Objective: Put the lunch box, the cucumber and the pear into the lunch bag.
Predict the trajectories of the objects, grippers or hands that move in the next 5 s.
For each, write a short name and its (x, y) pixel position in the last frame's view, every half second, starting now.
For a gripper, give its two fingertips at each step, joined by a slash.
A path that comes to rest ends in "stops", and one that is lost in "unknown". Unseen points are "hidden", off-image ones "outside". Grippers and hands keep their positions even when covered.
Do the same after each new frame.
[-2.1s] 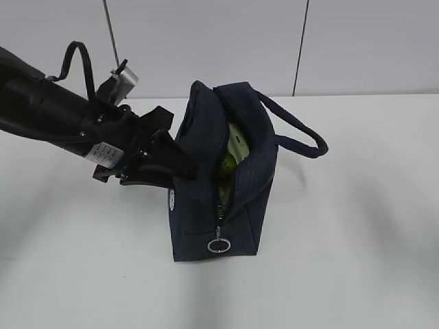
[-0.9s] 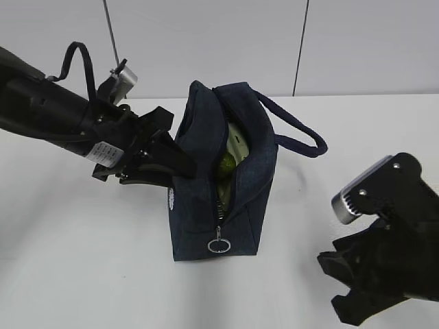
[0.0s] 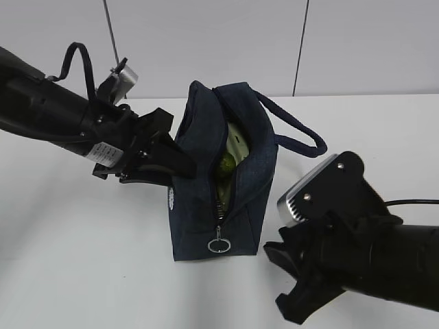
robot's right gripper: (273, 252)/(285, 239) (252, 261)/(264, 246) (231, 290)/(242, 276) (231, 268)/(242, 255) (232, 258)/(242, 246) (249, 246)/(258, 235) (242, 252)/(250, 240) (231, 254)/(238, 242) (228, 259)/(234, 247) (223, 257)/(229, 244) (214, 257)/(220, 244)

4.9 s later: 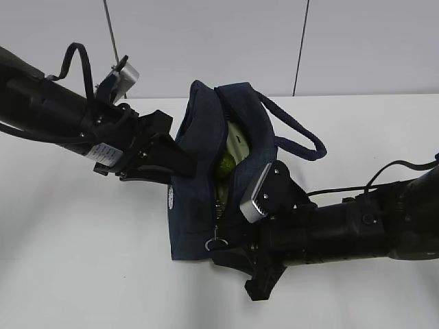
navy lunch bag: (224, 173) (224, 173) (224, 173) (224, 173) (221, 173) (219, 174) stops
robot's left gripper: (185, 178)/(195, 172) (185, 178)/(195, 172) (185, 178)/(196, 172) (185, 178)/(196, 172) (185, 178)/(195, 173) (183, 181)/(193, 176) (187, 179)/(188, 178) (188, 179)/(188, 178) (186, 181)/(187, 181) stops
robot's right gripper: (214, 254)/(220, 241) (214, 263)/(220, 250) (214, 256)/(215, 254) (212, 256)/(212, 256) (205, 270)/(205, 270) (204, 258)/(204, 258) (208, 250)/(208, 250) (209, 233)/(209, 233) (213, 209)/(213, 209) (209, 162)/(209, 162) (212, 153)/(212, 153)

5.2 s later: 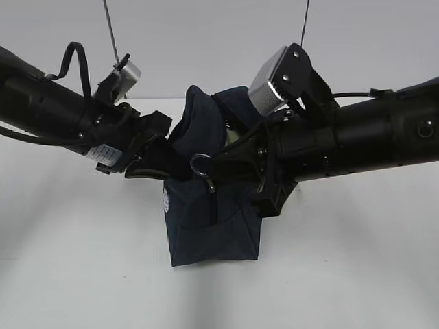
navy lunch bag: (216, 176) (216, 176) (215, 175) (216, 177) (217, 178) (215, 178) (213, 178) (211, 181) (209, 186) (206, 194) (205, 199)
robot's left gripper: (191, 176)/(191, 176) (191, 181)/(202, 173) (178, 182)/(190, 177) (171, 191)/(182, 187) (187, 206)/(200, 206) (191, 210)/(199, 212) (191, 211)/(192, 212) (181, 225)/(182, 225) (177, 234)/(177, 234) (172, 244)/(172, 244) (168, 255)/(169, 256)
robot's right gripper: (208, 163)/(208, 163) (208, 167)/(208, 167) (210, 164)/(210, 164) (211, 160)/(211, 160) (207, 153)/(207, 153) (206, 153)/(206, 153) (206, 153)/(206, 153) (206, 130)/(206, 130) (207, 120)/(207, 120) (201, 105)/(201, 105) (217, 93)/(217, 93)

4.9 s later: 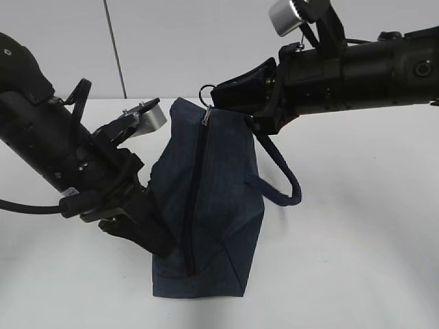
navy lunch bag: (206, 198) (202, 204) (203, 206) (204, 209) (205, 211) (208, 209) (196, 199) (185, 189) (180, 185) stops
robot's left gripper: (169, 252)/(170, 252) (161, 260)/(162, 260) (160, 262)/(161, 262) (160, 262)/(161, 262) (162, 261)/(162, 261) (173, 229)/(186, 231) (185, 162)/(203, 160) (165, 141)/(182, 136) (149, 145)/(170, 141) (134, 121)/(156, 122) (144, 100)/(168, 99)
robot's right gripper: (220, 92)/(220, 92) (208, 81)/(208, 81) (219, 84)/(219, 84) (227, 94)/(227, 94) (238, 105)/(238, 105) (235, 96)/(235, 96) stops

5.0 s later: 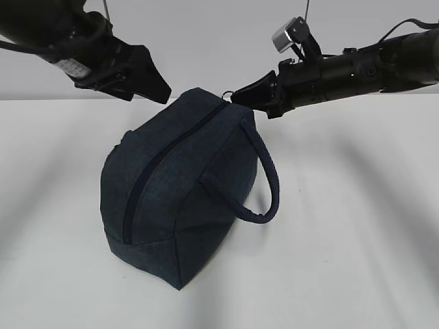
navy lunch bag: (179, 186) (179, 186) (179, 186) (178, 186) (177, 186) (181, 184) (164, 168) (165, 170) (162, 172) (153, 168) (145, 165)
robot's left gripper: (142, 98)/(166, 97) (161, 107)/(181, 104) (177, 115)/(191, 112) (188, 115)/(189, 115) (189, 115)/(190, 115) (195, 111)/(195, 111) (192, 97)/(192, 97) (192, 96)/(193, 96) (183, 110)/(187, 109) (150, 98)/(170, 95) (91, 66)/(113, 62)
robot's right gripper: (235, 99)/(235, 99) (235, 99)/(235, 99) (235, 99)/(235, 99) (236, 99)/(236, 99) (241, 101)/(241, 101) (244, 104)/(244, 104) (244, 118)/(244, 118) (241, 118)/(241, 118) (236, 115)/(246, 106) (247, 79)/(263, 78) (266, 64)/(282, 66)

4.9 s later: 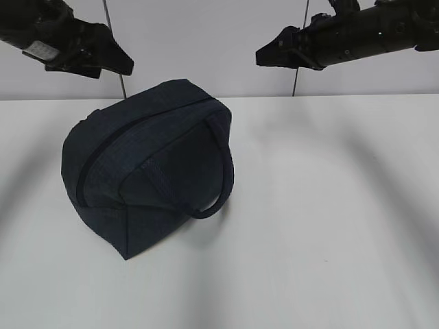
robot's left gripper: (110, 73)/(131, 69) (40, 101)/(66, 100) (20, 123)/(49, 121) (12, 99)/(41, 96) (18, 97)/(47, 91) (22, 94)/(50, 88) (29, 82)/(57, 75) (31, 76)/(58, 68) (30, 74)/(58, 67) (11, 81)/(39, 80) outside/(3, 91)
robot's right gripper: (259, 58)/(276, 60) (275, 103)/(291, 105) (283, 81)/(301, 84) (268, 87)/(282, 98) (259, 92)/(269, 109) (259, 22)/(267, 32) outside outside (405, 6)/(429, 11) (328, 58)/(351, 49) (356, 4)/outside

